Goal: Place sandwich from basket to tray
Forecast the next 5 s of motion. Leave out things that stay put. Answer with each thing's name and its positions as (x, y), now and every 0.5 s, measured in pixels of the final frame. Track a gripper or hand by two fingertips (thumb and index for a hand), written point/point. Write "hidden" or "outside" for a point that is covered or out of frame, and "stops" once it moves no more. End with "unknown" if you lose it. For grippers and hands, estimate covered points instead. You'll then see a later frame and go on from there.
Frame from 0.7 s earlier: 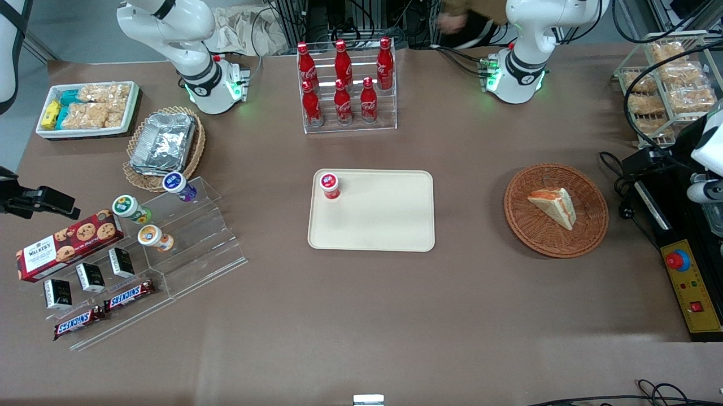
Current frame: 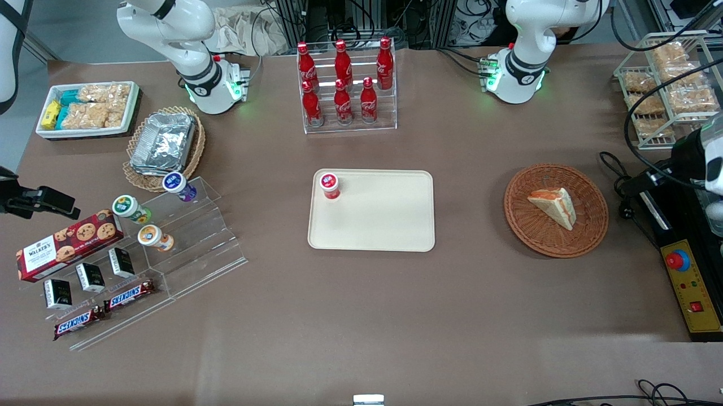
wrapped triangular sandwich: (554, 208) (554, 208) (554, 208) (554, 208) (554, 208) (554, 208) (541, 198) (516, 178) (486, 171) (446, 193) (420, 208)
right gripper: outside outside outside (565, 206)/(571, 199) (560, 205)/(567, 198) (556, 205)/(563, 197) (538, 192)/(550, 187) (508, 169)/(527, 169) (475, 160)/(498, 164) (437, 189)/(454, 191) (413, 208)/(427, 210)

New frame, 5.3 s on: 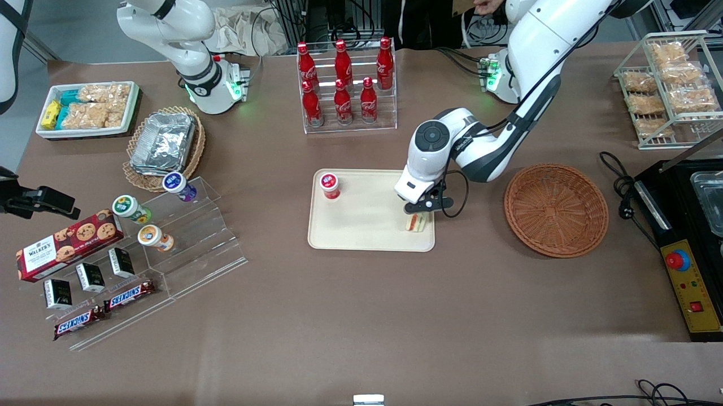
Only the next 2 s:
right gripper: (410, 212)/(425, 214) (413, 216)/(430, 218) (485, 189)/(495, 186) (557, 162)/(561, 154) (601, 145)/(601, 134)
human hand: (477, 5)/(476, 12) (376, 9)/(371, 20) (364, 8)/(359, 19) (352, 7)/(347, 17) (345, 7)/(339, 16)

